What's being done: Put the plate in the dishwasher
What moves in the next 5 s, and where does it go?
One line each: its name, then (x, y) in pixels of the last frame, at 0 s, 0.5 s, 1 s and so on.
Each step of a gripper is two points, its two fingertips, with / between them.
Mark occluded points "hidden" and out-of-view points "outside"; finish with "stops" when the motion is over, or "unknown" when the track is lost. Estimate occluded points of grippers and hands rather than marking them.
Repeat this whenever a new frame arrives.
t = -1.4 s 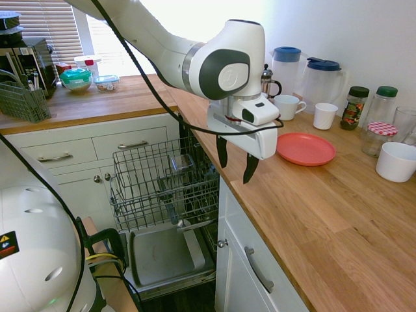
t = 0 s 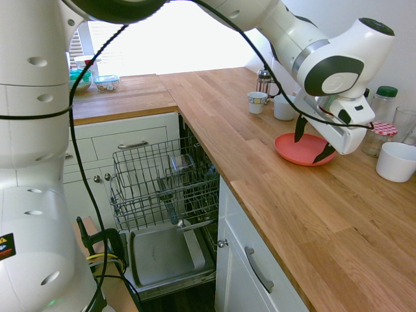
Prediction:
red plate: (305, 149) (305, 149) (305, 149) (304, 149) (301, 148) (294, 144) (280, 131) (243, 106) (210, 99) (193, 106) (182, 117)
gripper: (316, 162)/(299, 142) (326, 167)/(310, 147) (325, 169)/(310, 149) (322, 169)/(310, 152) (319, 167)/(313, 159) (316, 163)/(315, 162) (301, 144)/(301, 144) (265, 107)/(265, 107) (221, 85)/(221, 85) (214, 87)/(214, 87) (188, 92)/(188, 92)

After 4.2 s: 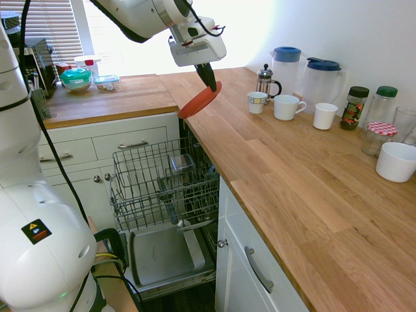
red plate: (200, 100) (188, 110) (177, 121) (166, 132) (154, 145) (151, 153) (152, 162) (153, 168) (149, 170) (146, 171) (143, 172)
gripper: (213, 86)/(213, 86) (207, 87)/(207, 87) (178, 98)/(178, 98) (169, 107)/(169, 107) (148, 123)/(148, 123) (148, 132)/(148, 132) (149, 141)/(149, 141) (150, 148)/(150, 148) (148, 148)/(148, 148) (144, 149)/(141, 154) (137, 139)/(130, 148)

